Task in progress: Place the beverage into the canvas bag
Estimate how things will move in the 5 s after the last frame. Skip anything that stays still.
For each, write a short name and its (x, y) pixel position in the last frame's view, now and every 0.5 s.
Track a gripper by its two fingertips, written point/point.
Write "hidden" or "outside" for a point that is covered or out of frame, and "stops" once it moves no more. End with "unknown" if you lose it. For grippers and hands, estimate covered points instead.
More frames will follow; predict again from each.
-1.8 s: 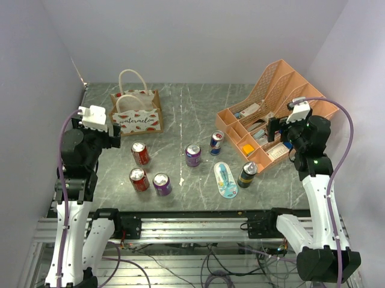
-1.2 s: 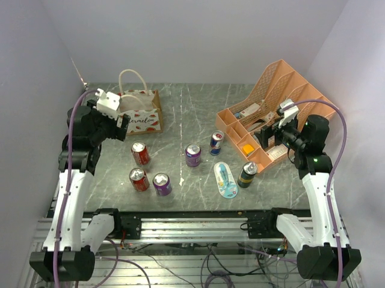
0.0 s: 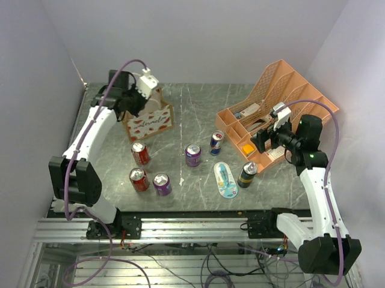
watermelon-print canvas bag: (147, 115) (170, 123) (179, 126) stops
red cola can: (140, 153) (140, 153) (140, 153) (140, 153) (140, 153) (140, 153) (141, 153) (141, 153) (141, 125) (163, 110) (177, 111)
robot's left gripper: (145, 108)/(145, 108) (176, 117)/(176, 117) (175, 121)/(177, 125) (165, 120)/(175, 135) (129, 120)/(148, 133) (131, 139)/(145, 151) (134, 146)/(146, 156) (137, 146)/(147, 154) (131, 117)/(143, 128) (155, 100)/(166, 111) (172, 102)/(182, 112)
robot's right gripper: (251, 138)/(269, 125) (251, 139)/(268, 126) (250, 139)/(268, 126) (250, 140)/(267, 127) (249, 140)/(266, 128) (248, 141)/(265, 128) stops

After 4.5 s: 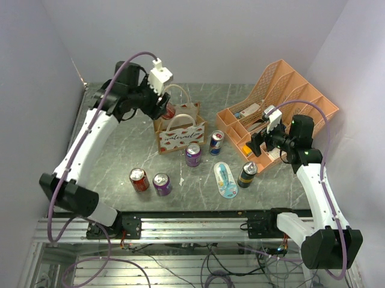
watermelon-print canvas bag: (179, 126) (179, 126) (179, 126) (179, 128) (179, 129) (173, 138) stops
red cola can: (165, 109) (178, 111) (182, 117) (182, 122) (179, 124) (179, 129) (182, 130) stops
robot's left gripper: (157, 100)/(167, 111) (173, 102)/(182, 112) (179, 111)/(187, 120) (174, 118)/(183, 127) (172, 121)/(181, 130) (173, 123)/(181, 133) (176, 119)/(184, 130) (177, 121)/(185, 132) (179, 125)/(187, 134) (182, 124)/(190, 134) (185, 121)/(194, 132)
robot's right gripper: (246, 143)/(263, 129) (246, 142)/(261, 129) (219, 126)/(232, 113) (195, 117)/(205, 109) (198, 118)/(199, 117) (192, 125)/(192, 125) stops

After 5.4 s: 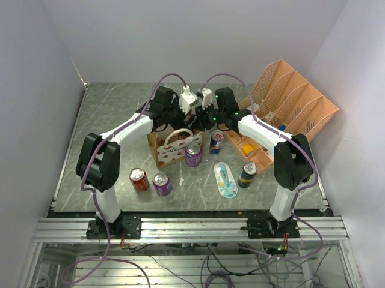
blue and silver Red Bull can: (216, 143) (216, 143) (216, 143) (216, 143) (216, 143) (217, 133) (214, 113) (196, 111) (188, 124) (187, 129) (188, 133)
robot's left gripper: (185, 119)/(194, 131) (182, 110)/(191, 125) (169, 96)/(182, 113) (159, 95)/(173, 115) (162, 114)/(171, 136) (168, 127)/(174, 147) (173, 138)/(175, 143) (177, 154)/(177, 154) (177, 162)/(177, 162) stops
robot's right gripper: (192, 127)/(195, 124) (196, 120)/(206, 113) (206, 127)/(220, 114) (210, 140)/(223, 127) (212, 141)/(221, 132) (215, 137)/(222, 129) (216, 106)/(224, 97) (195, 109)/(201, 99) (178, 128)/(182, 118) (176, 132)/(181, 123) (184, 136)/(189, 127)

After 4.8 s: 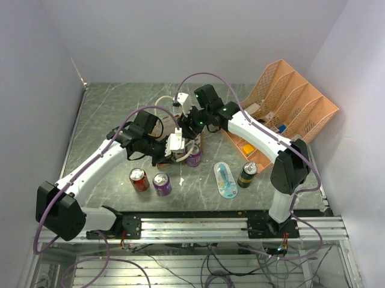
robot's left gripper: (177, 163)/(177, 163) (177, 163)/(177, 163) (177, 163)/(177, 163) (177, 162)/(177, 162) (178, 161)/(178, 161) (178, 160)/(178, 160) (176, 150)/(175, 168) (151, 132)/(158, 153) (131, 150)/(140, 170) (130, 168)/(136, 187) (132, 171)/(138, 187)
robot's right gripper: (182, 136)/(186, 127) (188, 136)/(194, 127) (188, 139)/(194, 130) (188, 138)/(193, 130) (187, 139)/(195, 126) (185, 133)/(195, 117) (201, 122)/(214, 104) (231, 125)/(246, 111) (236, 128)/(251, 113) stops

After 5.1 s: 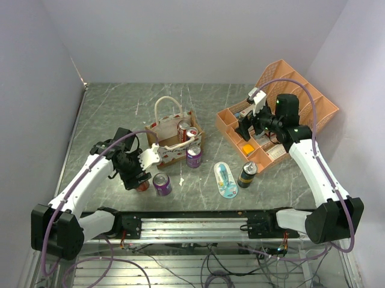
red cola can: (140, 180) (139, 177) (141, 157) (152, 125) (163, 124) (172, 127) (174, 135) (175, 141) stops
robot's left gripper: (133, 171)/(138, 187) (135, 172)/(139, 185) (131, 145)/(138, 160) (142, 117)/(151, 131) (159, 110)/(167, 123) (167, 118)/(174, 131) (167, 128)/(173, 140) (170, 137)/(174, 148) (173, 137)/(177, 149) (176, 137)/(181, 148) (176, 137)/(181, 148)

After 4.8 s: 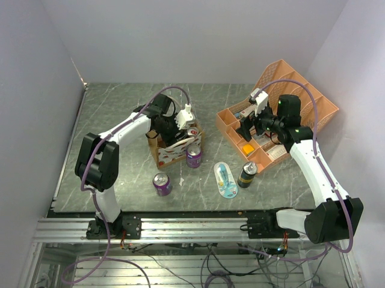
black and yellow can: (247, 175) (247, 175) (247, 175) (247, 175) (247, 175) (247, 175) (247, 175) (247, 175) (245, 161) (233, 123) (199, 114)
robot's left gripper: (177, 137)/(181, 148) (176, 137)/(181, 149) (176, 134)/(182, 148) (175, 124)/(181, 140) (161, 100)/(173, 118) (153, 98)/(167, 116) (153, 102)/(166, 120) (152, 101)/(166, 120) (146, 105)/(161, 122) (162, 130)/(169, 150) (173, 142)/(175, 152)
robot's right gripper: (236, 130)/(251, 115) (237, 129)/(252, 115) (237, 130)/(252, 115) (238, 130)/(253, 115) (244, 141)/(257, 125) (249, 171)/(256, 152) (249, 179)/(254, 163) (247, 175)/(250, 164) (245, 163)/(250, 152) (235, 124)/(241, 112) (198, 114)/(202, 101)

